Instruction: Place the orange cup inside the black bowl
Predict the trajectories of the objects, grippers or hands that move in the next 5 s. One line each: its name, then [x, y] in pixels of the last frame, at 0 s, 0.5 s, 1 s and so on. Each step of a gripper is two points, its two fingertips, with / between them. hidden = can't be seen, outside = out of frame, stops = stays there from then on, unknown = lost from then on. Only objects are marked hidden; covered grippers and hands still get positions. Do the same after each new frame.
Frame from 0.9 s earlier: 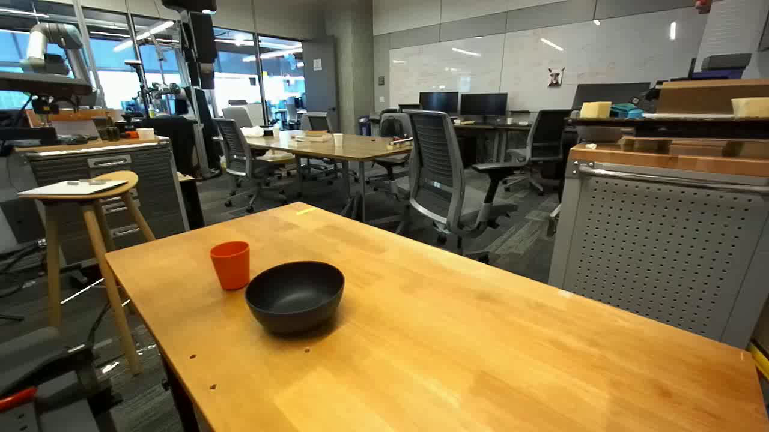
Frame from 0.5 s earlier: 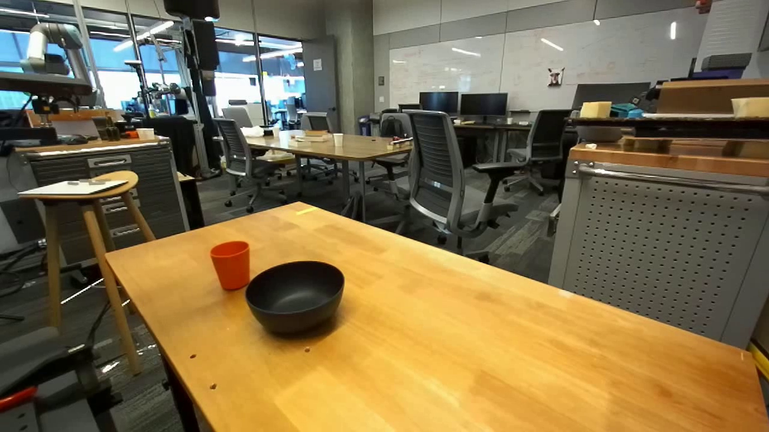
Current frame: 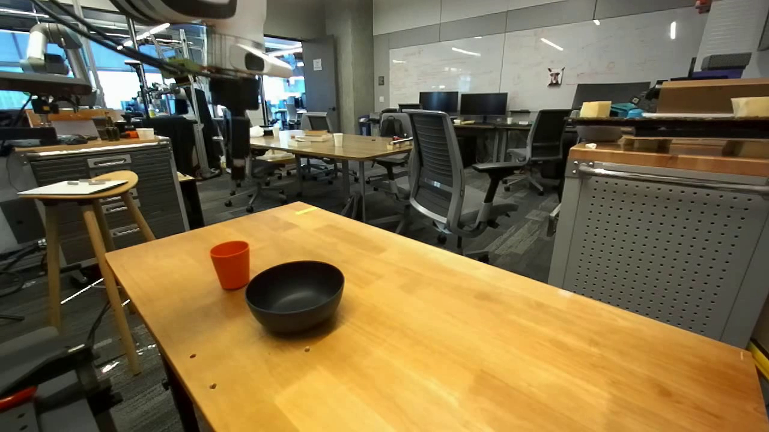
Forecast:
orange cup: [231, 264] [231, 264] [233, 264] [236, 263] [240, 262] [259, 239] [284, 234] [296, 249] [295, 284] [298, 291] [298, 293]
gripper: [239, 180]/[233, 169] [237, 249]/[237, 231] [225, 255]/[229, 236] [236, 277]/[240, 259] [236, 275]/[238, 269] [253, 244]/[253, 243] [291, 212]/[292, 211] [274, 256]/[276, 254] [275, 292]/[276, 290] [281, 290]/[291, 278] [247, 202]/[255, 186]

